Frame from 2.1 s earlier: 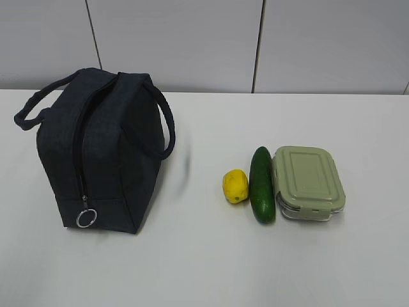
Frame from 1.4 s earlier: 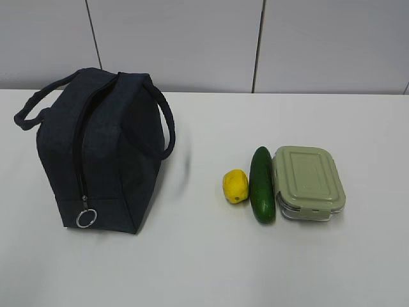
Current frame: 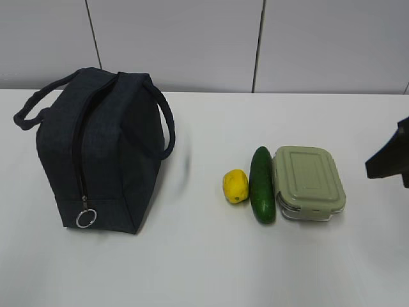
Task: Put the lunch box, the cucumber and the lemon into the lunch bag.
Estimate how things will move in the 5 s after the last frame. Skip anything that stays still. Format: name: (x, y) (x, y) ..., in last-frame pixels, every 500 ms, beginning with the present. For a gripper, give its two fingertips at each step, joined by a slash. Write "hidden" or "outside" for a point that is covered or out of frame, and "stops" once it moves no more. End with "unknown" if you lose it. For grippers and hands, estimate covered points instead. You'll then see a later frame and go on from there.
robot's right gripper: (367, 174)/(398, 182) (325, 143)/(344, 159) (336, 128)/(352, 143) (332, 143)/(346, 154) (338, 154)/(357, 167) (333, 169)/(357, 184) (320, 173)/(338, 186) (315, 172)/(331, 184) (313, 171)/(329, 183) (314, 171)/(330, 182) (312, 177)/(327, 188)

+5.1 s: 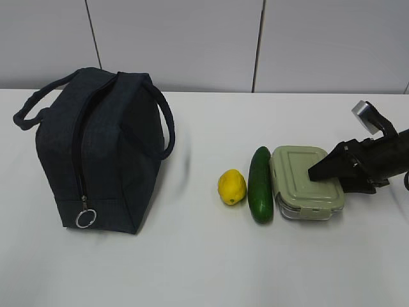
green-lidded lunch box: (307, 182) (306, 183) (305, 183) (302, 184) (299, 184) (297, 184) (296, 186) stops
green cucumber: (260, 185) (259, 185) (257, 185) (255, 185) (252, 185) (250, 185) (247, 185) (243, 185) stops
yellow lemon: (232, 187) (231, 187) (230, 187) (228, 187) (224, 187) (221, 187) (218, 187) (215, 187) stops
robot's right gripper: (312, 177)/(326, 188) (312, 171)/(326, 182) (308, 178)/(322, 191) (308, 178)/(321, 191) (308, 178)/(320, 190) (309, 178)/(318, 188) stops

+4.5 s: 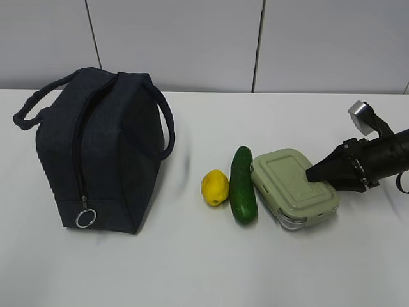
green-lidded lunch box: (295, 188) (295, 188) (295, 188) (296, 186) (297, 185) (298, 184) (290, 184) (275, 184) stops
green cucumber: (243, 185) (243, 185) (243, 185) (243, 185) (243, 185) (243, 185) (229, 183) (210, 181) stops
yellow lemon: (215, 187) (215, 187) (215, 187) (215, 187) (215, 187) (215, 187) (198, 189) (170, 191) stops
robot's right gripper: (309, 179)/(317, 187) (309, 179)/(316, 186) (308, 177)/(316, 185) (308, 176)/(315, 184) (308, 176)/(316, 184) (311, 174)/(319, 182) (314, 170)/(320, 176) (312, 164)/(318, 172) (302, 159)/(313, 172) (297, 163)/(308, 176) (295, 167)/(306, 181)

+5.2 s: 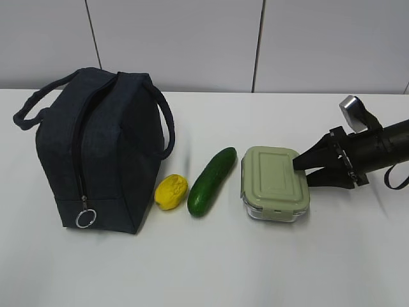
green-lidded lunch box: (275, 184) (275, 184) (275, 184) (275, 184) (268, 184) (266, 185) (266, 186) (266, 186) (266, 186) (268, 187) (270, 188)
robot's right gripper: (295, 166)/(305, 180) (289, 172)/(300, 186) (288, 173)/(299, 187) (286, 174)/(297, 189) (277, 176)/(288, 190) (278, 177)/(287, 190) (278, 177)/(286, 189) (278, 177)/(286, 189) (278, 178)/(287, 190) (279, 178)/(288, 190) (281, 178)/(290, 190)

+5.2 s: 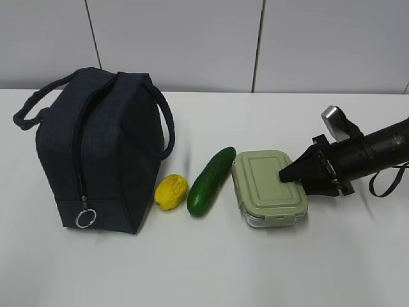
dark navy lunch bag: (100, 151) (100, 151) (100, 151) (100, 151) (100, 151) (100, 151) (100, 151) (100, 151) (102, 151) (112, 150) (117, 147)
green-lidded lunch box: (270, 188) (272, 186) (275, 179) (277, 165) (278, 148) (277, 136) (273, 119) (268, 84) (238, 60) (207, 52) (169, 47)
robot's left gripper: outside outside outside outside outside outside outside/(13, 119) (16, 109)/(46, 108) (52, 115)/(79, 112) (80, 126)/(84, 125) (83, 110)/(85, 110)
robot's right gripper: (281, 179)/(290, 190) (284, 175)/(293, 186) (286, 172)/(295, 183) (289, 154)/(298, 165) (291, 135)/(300, 147) (289, 133)/(299, 147) (283, 116)/(293, 130) (286, 67)/(293, 85) (251, 50)/(258, 72) (233, 39)/(239, 63) (198, 27)/(206, 53)

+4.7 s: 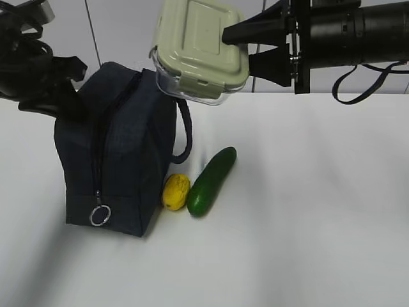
dark navy lunch bag: (117, 149) (119, 146) (121, 145) (103, 140) (95, 131) (136, 131) (141, 136) (140, 135) stops
green-lidded lunch box: (199, 50) (160, 48) (156, 62) (162, 88) (167, 114) (167, 113) (156, 115) (148, 120) (141, 127) (141, 129) (139, 132)
yellow lemon: (176, 192) (176, 192) (179, 192) (179, 192) (179, 192) (180, 193) (180, 193) (180, 193) (181, 193) stops
robot's left gripper: (84, 117)/(86, 116) (86, 111)/(88, 111) (93, 106)/(95, 106) (91, 97)/(93, 97) (104, 87)/(106, 87) (128, 82)/(130, 81) (134, 88)/(136, 87) (138, 94)/(139, 93) (139, 96)/(140, 95) stops
robot's right gripper: (223, 38)/(230, 62) (184, 27)/(193, 53) (180, 54)/(189, 77) (182, 76)/(191, 96) (185, 105)/(196, 122) (184, 102)/(195, 119) (171, 104)/(183, 119) (166, 108)/(178, 122) (155, 122)/(169, 133) (152, 126)/(166, 137) (151, 126)/(165, 137)

